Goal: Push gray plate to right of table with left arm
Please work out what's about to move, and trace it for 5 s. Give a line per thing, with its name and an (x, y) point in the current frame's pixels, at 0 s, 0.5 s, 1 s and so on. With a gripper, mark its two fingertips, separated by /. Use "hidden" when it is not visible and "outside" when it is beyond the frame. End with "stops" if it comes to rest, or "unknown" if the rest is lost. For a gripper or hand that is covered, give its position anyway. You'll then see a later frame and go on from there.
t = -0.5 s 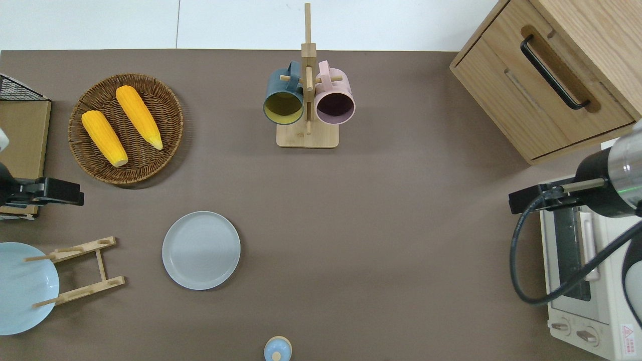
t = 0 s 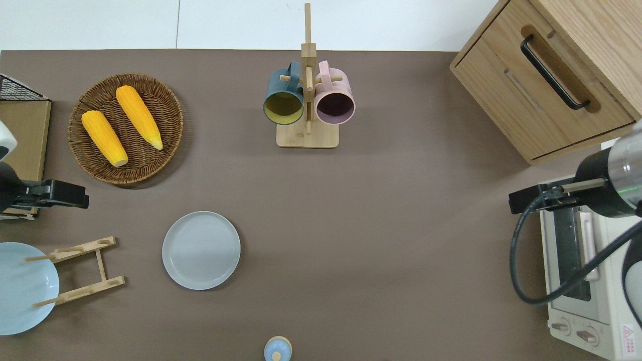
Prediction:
gray plate: (202, 251) (202, 251) (202, 251) (202, 251) (202, 251) (202, 251) (202, 251) (202, 251) (203, 251) (226, 248) (262, 242)
robot's left gripper: (85, 203)/(32, 205) (87, 207)/(34, 210) (93, 216)/(42, 218) (126, 222)/(79, 223) (155, 238)/(114, 239) (172, 252)/(137, 253) (179, 258)/(145, 259) (183, 257)/(151, 258) (172, 256)/(166, 256) (182, 254)/(179, 254) (227, 245)/(225, 245)

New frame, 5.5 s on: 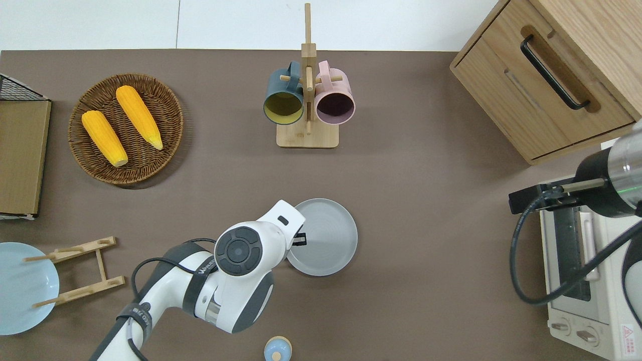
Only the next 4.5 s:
gray plate: (319, 237) (364, 236) (390, 238) (404, 239) (410, 240) stops
robot's left gripper: (285, 240)/(284, 240) (329, 241)/(328, 241) (361, 244)/(360, 244) (370, 246)/(369, 246) (376, 246)/(374, 246) (389, 242)/(362, 247) (368, 233)/(333, 239) (314, 228)/(276, 232) (252, 218)/(210, 221) (205, 202)/(158, 203)

